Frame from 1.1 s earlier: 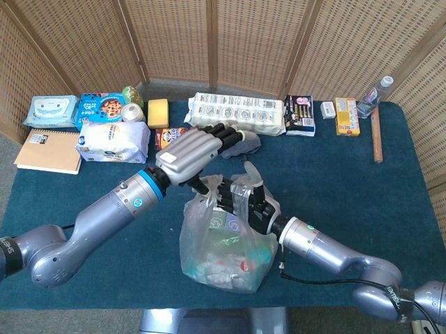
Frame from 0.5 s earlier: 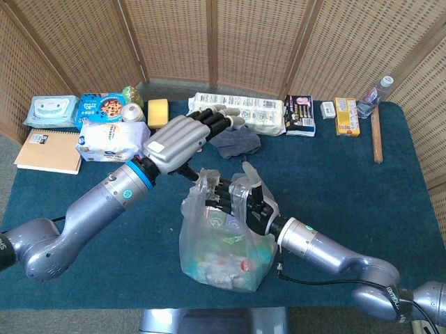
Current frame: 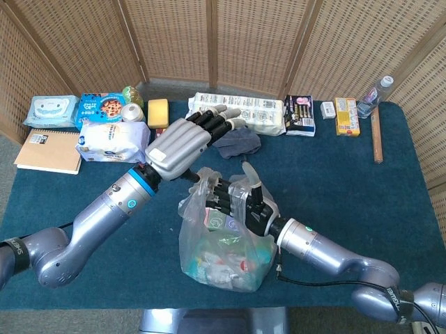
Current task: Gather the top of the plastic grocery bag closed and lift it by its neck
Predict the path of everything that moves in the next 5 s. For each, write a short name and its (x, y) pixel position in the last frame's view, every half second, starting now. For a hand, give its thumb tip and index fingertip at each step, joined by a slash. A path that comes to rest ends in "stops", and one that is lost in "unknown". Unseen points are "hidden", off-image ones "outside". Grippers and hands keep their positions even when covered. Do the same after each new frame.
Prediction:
left robot hand: (206, 182)/(245, 123) (198, 184)/(238, 129) (188, 184)/(226, 129) (180, 166)/(208, 110) (164, 162)/(186, 105) (150, 163)/(167, 106) (146, 165)/(161, 108) (148, 167)/(165, 110) (151, 168)/(168, 111) (149, 165)/(165, 108) (144, 164)/(158, 108)
right robot hand: (245, 163)/(197, 182) (247, 162)/(199, 183) (248, 161)/(200, 183) (240, 166)/(193, 186) (233, 165)/(186, 186) (221, 168)/(181, 189) (210, 181)/(181, 192) (213, 175)/(180, 186) (216, 170)/(182, 180) (217, 170)/(183, 179) (222, 167)/(192, 177)

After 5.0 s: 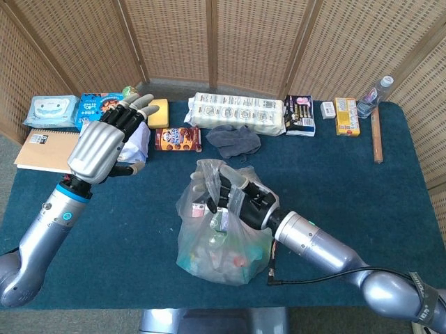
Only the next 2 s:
translucent plastic grocery bag: (224, 225) (229, 219) (233, 200) (240, 189) (244, 186)
left robot hand: (144, 164)/(158, 108) (135, 171)/(147, 116) (118, 193)/(125, 138) (101, 208)/(103, 153) (99, 212)/(100, 159)
right robot hand: (222, 167)/(192, 177) (226, 174)/(213, 180) (240, 166)/(232, 174) (251, 147)/(246, 159) (261, 138)/(254, 151)

